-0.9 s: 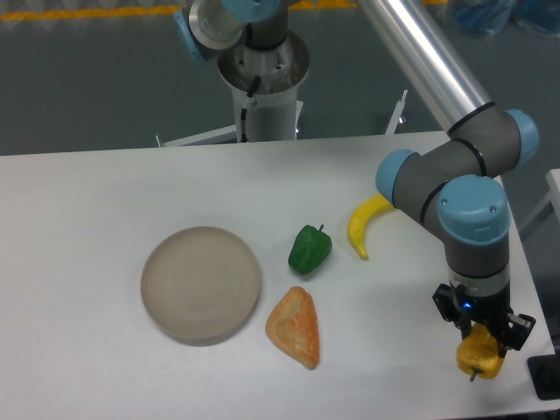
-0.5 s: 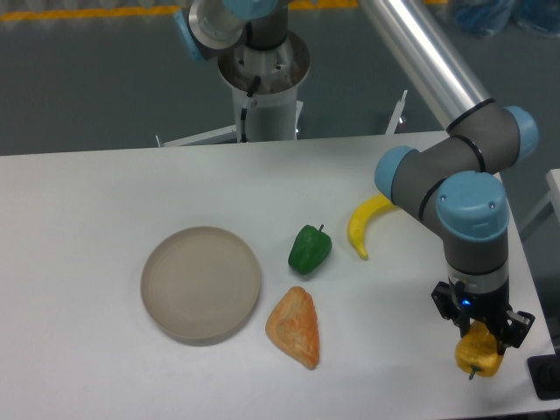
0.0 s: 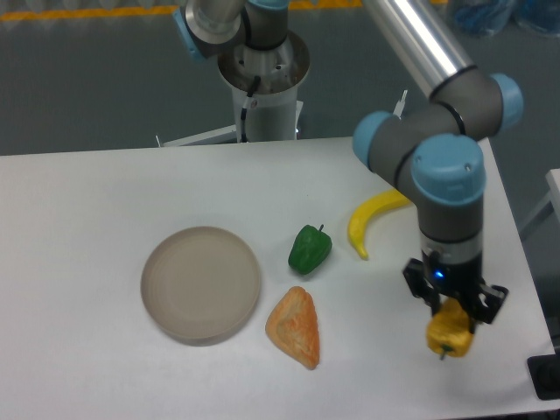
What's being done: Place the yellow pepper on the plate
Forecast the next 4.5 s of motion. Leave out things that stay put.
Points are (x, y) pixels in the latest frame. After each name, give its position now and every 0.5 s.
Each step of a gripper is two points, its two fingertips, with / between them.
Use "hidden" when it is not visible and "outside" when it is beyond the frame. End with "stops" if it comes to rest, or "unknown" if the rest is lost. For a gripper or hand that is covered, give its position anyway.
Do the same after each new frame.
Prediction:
yellow pepper: (450, 328) (351, 296) (271, 277) (229, 272) (210, 278) (204, 280) stops
gripper: (461, 322)/(438, 313) (366, 295)/(343, 290) (272, 272)/(251, 267) (239, 268)/(220, 262) (217, 278)/(201, 270) (216, 279)/(198, 271) (216, 278)/(199, 270) (216, 279)/(195, 269) (225, 280)/(185, 261) (318, 263)/(271, 249)

